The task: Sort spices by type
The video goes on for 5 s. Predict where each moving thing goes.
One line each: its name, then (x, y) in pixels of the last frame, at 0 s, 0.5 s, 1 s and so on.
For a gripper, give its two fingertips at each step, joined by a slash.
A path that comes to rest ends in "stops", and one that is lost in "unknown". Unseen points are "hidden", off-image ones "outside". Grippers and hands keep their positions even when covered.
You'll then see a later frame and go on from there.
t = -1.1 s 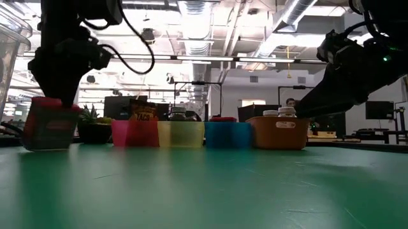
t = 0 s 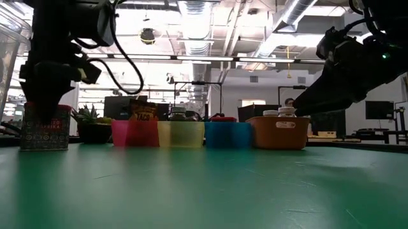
smoked paprika tin: (46, 127) (124, 108) (202, 90) (209, 101) (216, 112) (222, 123) (222, 131) stops
robot's left gripper: (38, 119)/(44, 123) (82, 113)/(89, 110) (195, 91)/(199, 86) (228, 84)/(232, 84) (226, 102)/(229, 106) (220, 116)/(223, 119) (218, 117)/(221, 121) (231, 77)/(234, 78) (205, 55)/(205, 52) (157, 69)/(154, 63) (121, 74)/(115, 69)
robot's right gripper: (294, 104)/(297, 113) (291, 104)/(295, 113) (292, 104)/(296, 113) (293, 104)/(296, 114) (292, 101)/(295, 112) (292, 102)/(295, 112) (292, 102)/(295, 112) (309, 79)/(312, 91) (313, 51)/(312, 65) (319, 50)/(321, 60) (321, 36)/(324, 50)

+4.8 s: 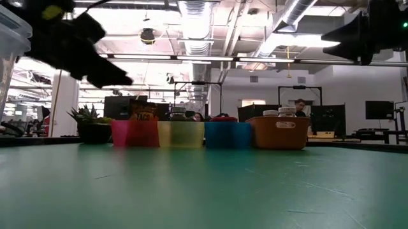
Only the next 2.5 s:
robot's left gripper: (135, 79)/(130, 73) (106, 51)/(97, 44) (101, 38)/(91, 32) (89, 81)/(78, 78) (81, 97)/(69, 95) (81, 98)/(69, 97)

